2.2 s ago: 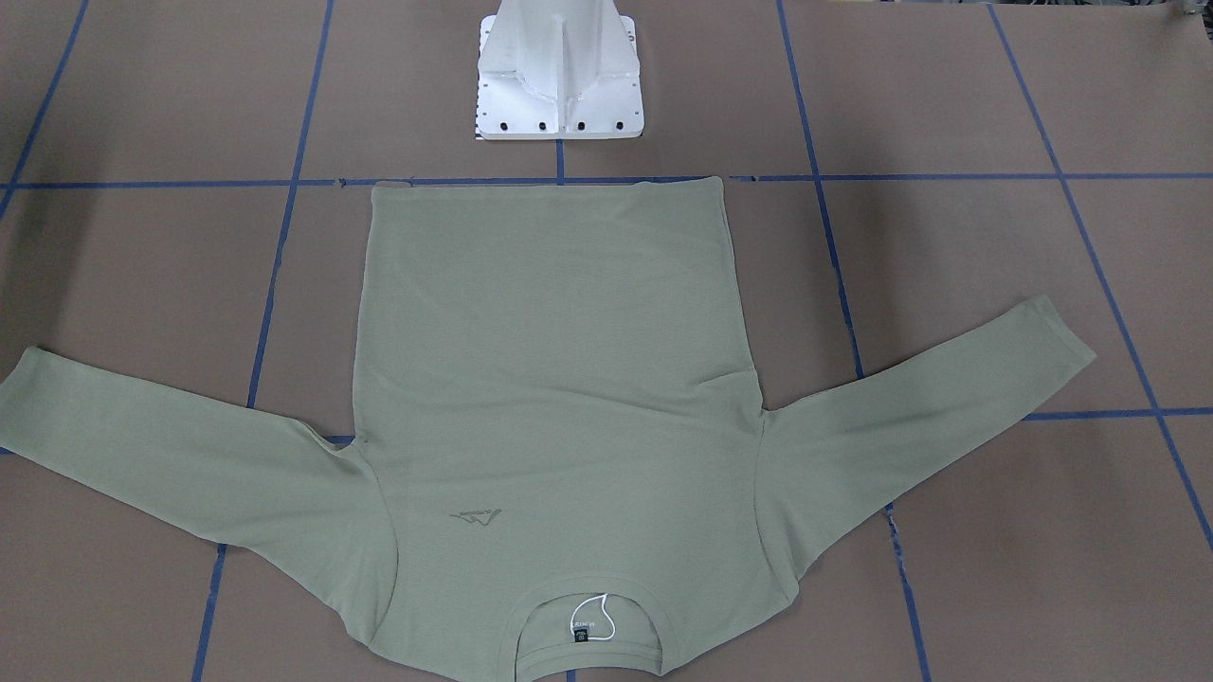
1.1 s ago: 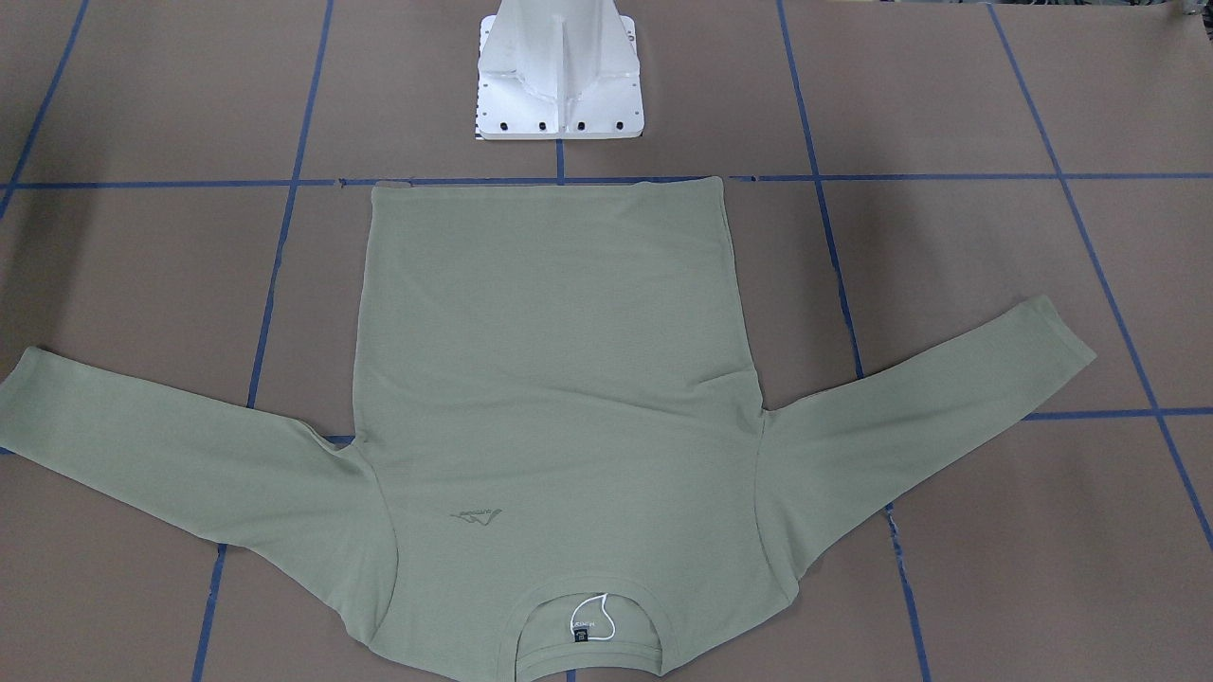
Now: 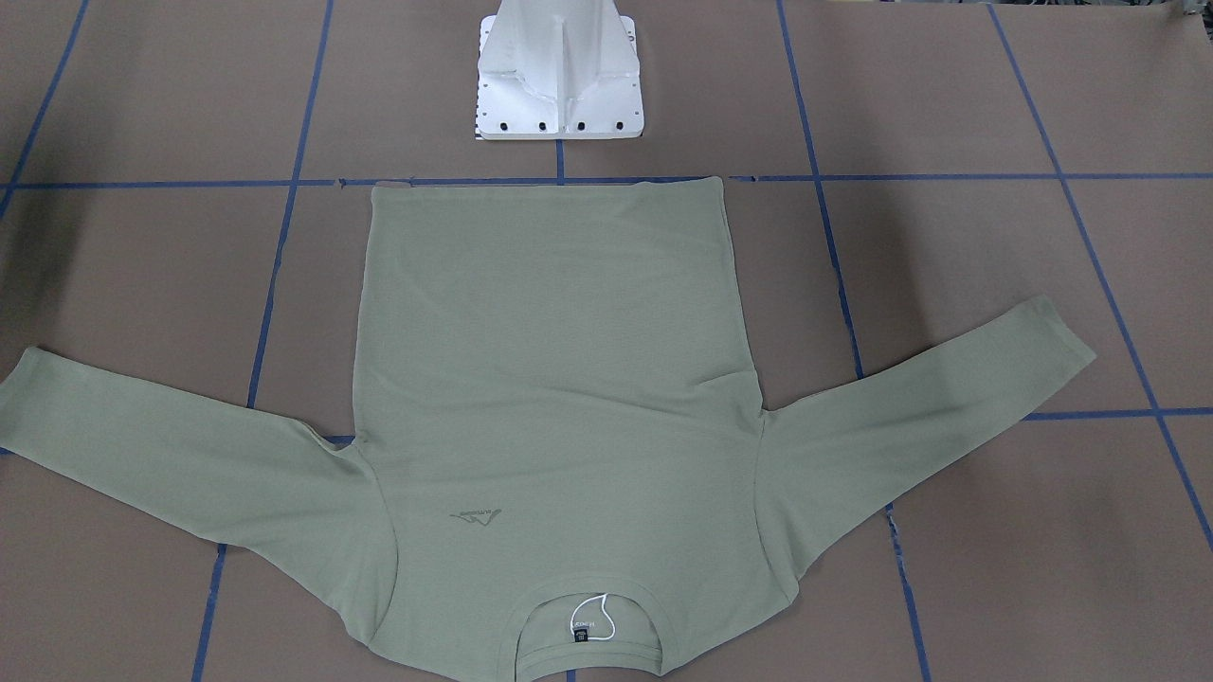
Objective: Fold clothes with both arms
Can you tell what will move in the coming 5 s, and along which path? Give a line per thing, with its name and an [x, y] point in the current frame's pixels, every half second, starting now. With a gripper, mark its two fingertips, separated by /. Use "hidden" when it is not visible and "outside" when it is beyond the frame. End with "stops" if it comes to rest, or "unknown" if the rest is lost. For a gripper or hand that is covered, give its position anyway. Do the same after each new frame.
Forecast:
green long-sleeved shirt: [553, 436] [553, 436] [553, 436] [553, 436] [553, 436] [553, 436] [553, 436] [557, 436] [561, 437] [568, 437] [597, 430]
robot's right gripper: outside outside [23, 373]/outside [36, 373]/outside [44, 380]/outside [41, 377]/outside [34, 382]/outside [17, 390]/[15, 391] [25, 378]/[23, 379] [118, 410]/[116, 412] [376, 413]/[374, 414]

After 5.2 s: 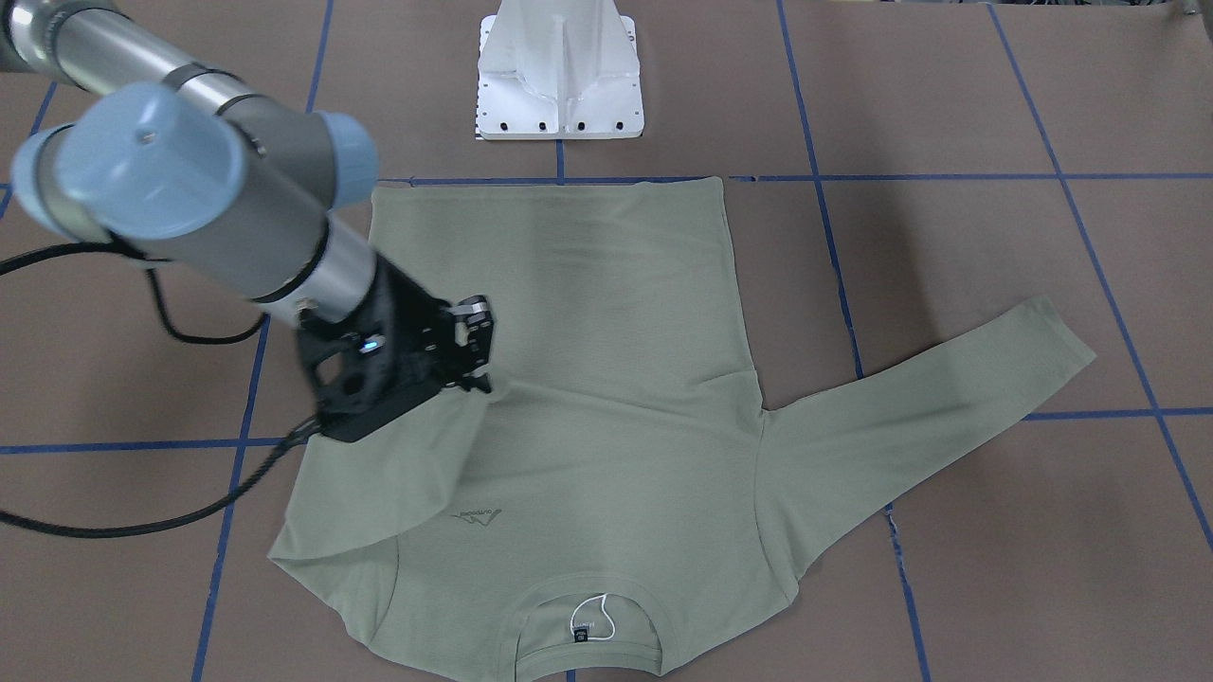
robot's left gripper: outside outside outside outside outside outside/[1193, 339] [1178, 355]/[1114, 350] [1110, 328]/[1054, 334] [1088, 323]/[1035, 334] stops
robot's right gripper: [482, 387]/[480, 389] [658, 338]/[656, 339] [697, 358]/[695, 360] [746, 371]/[728, 382] [784, 338]/[720, 372] [749, 363]/[680, 390] [614, 383]/[534, 397] [368, 384]/[277, 396] [215, 369]/[117, 389] [198, 364]/[99, 384] [203, 354]/[106, 375]

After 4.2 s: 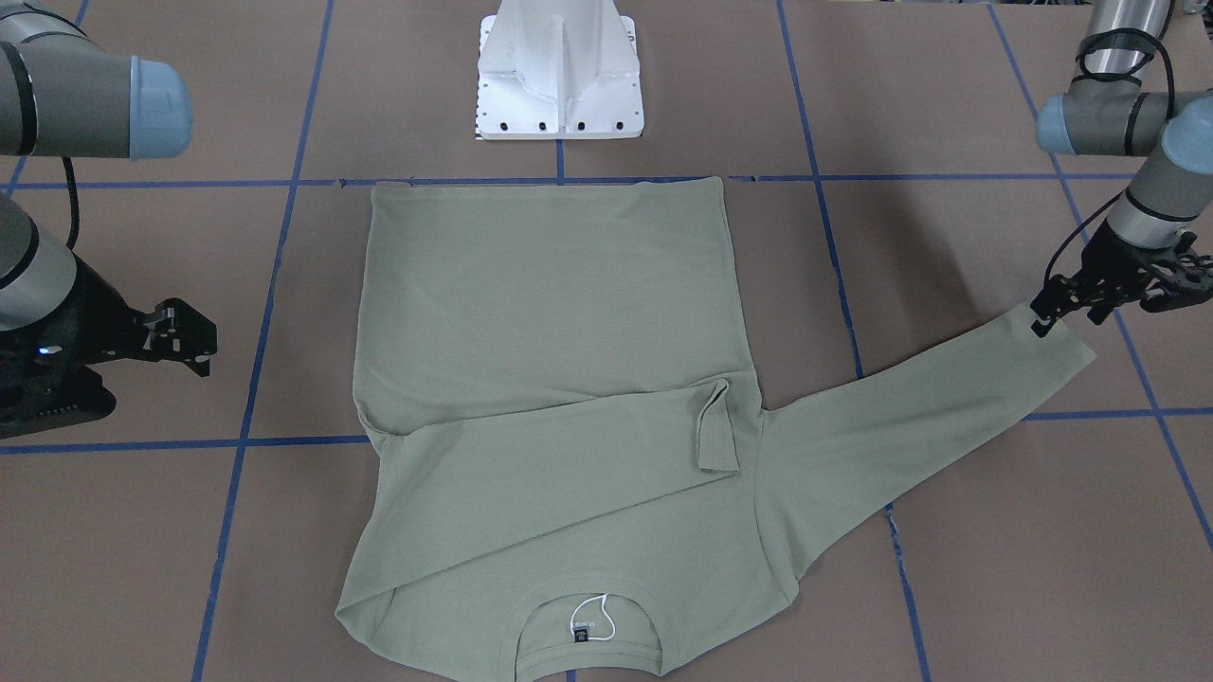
green long-sleeved shirt: [618, 426] [618, 426] [618, 426] [618, 426] [618, 426] [611, 428] [605, 430] [591, 432] [568, 430] stops
robot's left gripper: [1088, 323]/[1036, 334] [1084, 324]/[1034, 335] [1074, 328]/[1038, 336] [1061, 332]/[1045, 335] [1054, 333]/[1048, 334] [1032, 326]/[1030, 327] [973, 331]/[971, 331] [854, 356]/[852, 356] [642, 374]/[640, 374] [483, 340]/[481, 340] [435, 359]/[430, 359]
robot's right gripper: [204, 368]/[106, 388] [198, 361]/[100, 382] [203, 352]/[107, 373] [202, 352]/[106, 373] [199, 353]/[103, 373] [180, 356]/[83, 375] [132, 341]/[35, 357] [44, 306]/outside outside stops

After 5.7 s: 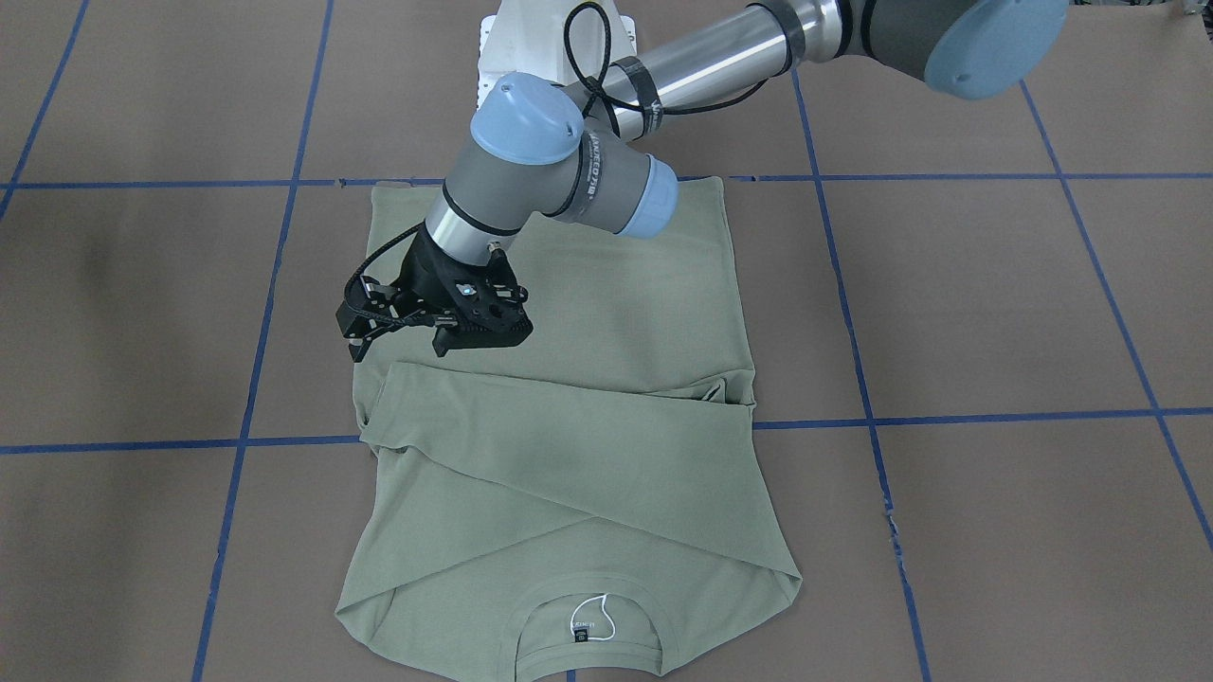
robot's left gripper: [434, 352]/[358, 355] [549, 329]/[481, 330] [684, 290]/[619, 287] [772, 258]/[710, 254] [789, 238]/[727, 231] [788, 233]/[725, 226] stops
robot's right gripper: outside [77, 286]/outside [220, 286]/[147, 293] [337, 240]/[271, 241] [401, 199]/[341, 199] [413, 189]/[355, 188] [407, 196]/[349, 193] [409, 198]/[353, 195] [403, 200]/[363, 198] [393, 200]/[377, 199] [388, 197]/[386, 197]

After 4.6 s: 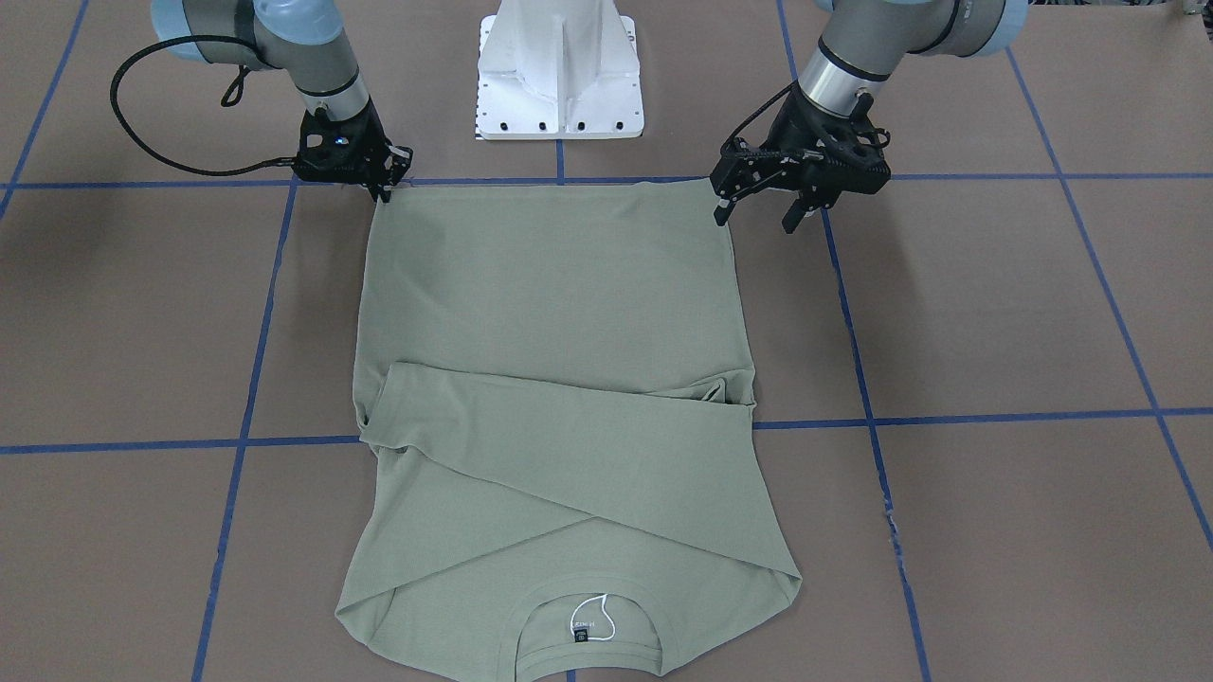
green long-sleeved shirt: [561, 428] [561, 428] [561, 428] [561, 428] [561, 428] [561, 428] [561, 428] [561, 428] [561, 427] [560, 422] [551, 377]
robot's left gripper: [782, 231]/[719, 223] [782, 232]/[720, 225] [769, 211]/[712, 213] [738, 178]/[688, 186] [739, 179]/[692, 188] [738, 189]/[692, 199] [727, 192]/[690, 200] [725, 195]/[698, 201] [711, 197]/[710, 198] [712, 181]/[710, 181] [698, 135]/[697, 135]
robot's right gripper: [390, 200]/[380, 199] [389, 195]/[387, 195] [394, 185]/[392, 185] [397, 181]/[395, 181] [397, 182]/[395, 182] [396, 183]/[394, 183] [395, 183]/[394, 183] [394, 185]/[392, 185] [394, 185]/[392, 185] [391, 177]/[389, 178] [371, 135]/[369, 135]

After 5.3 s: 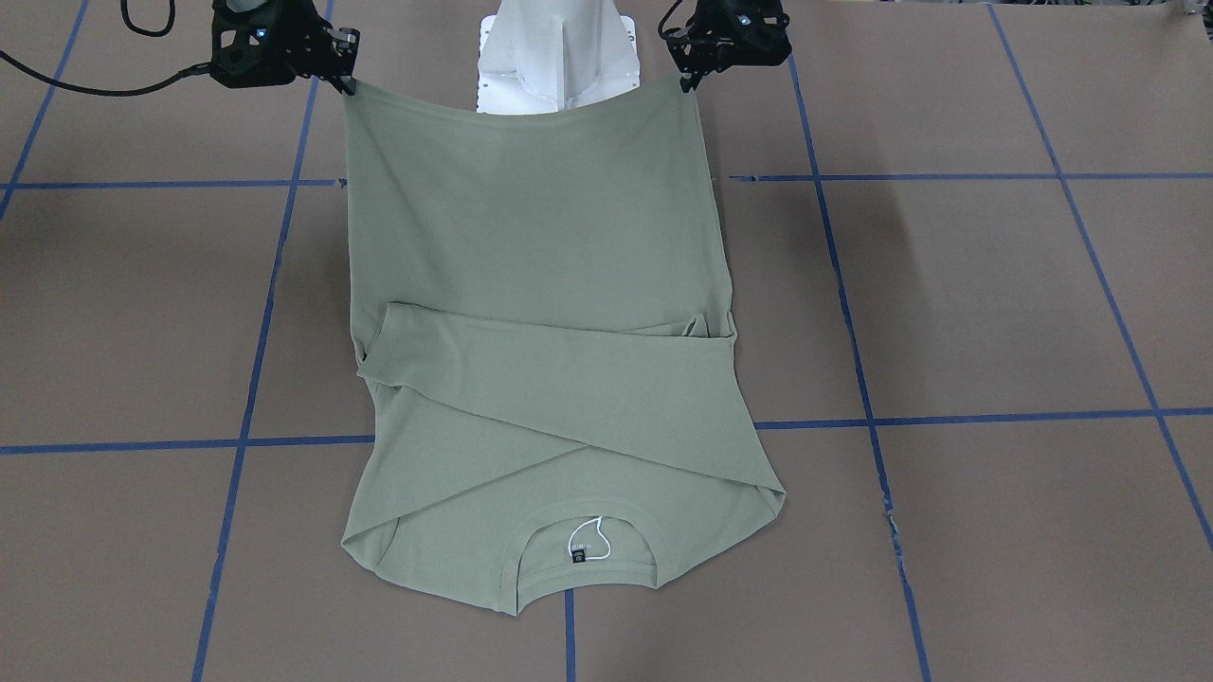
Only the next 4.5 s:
green long-sleeved shirt: [546, 349] [549, 356] [552, 363] [556, 385] [559, 413] [561, 430] stops
robot's left gripper: [685, 92]/[684, 92] [689, 70]/[688, 70] [710, 114]/[708, 114] [739, 201]/[737, 201] [793, 297]/[792, 297] [794, 369]/[793, 369] [785, 429]/[783, 429] [792, 456]/[790, 457] [805, 465]/[803, 466] [801, 468]/[800, 468]
robot's right gripper: [354, 93]/[352, 93] [348, 77]/[346, 77] [337, 147]/[335, 147] [313, 242]/[310, 242] [318, 358]/[316, 358] [345, 445]/[343, 444] [351, 505]/[348, 505] [353, 521]/[351, 521] [345, 532]/[342, 531] [341, 535]/[338, 535]

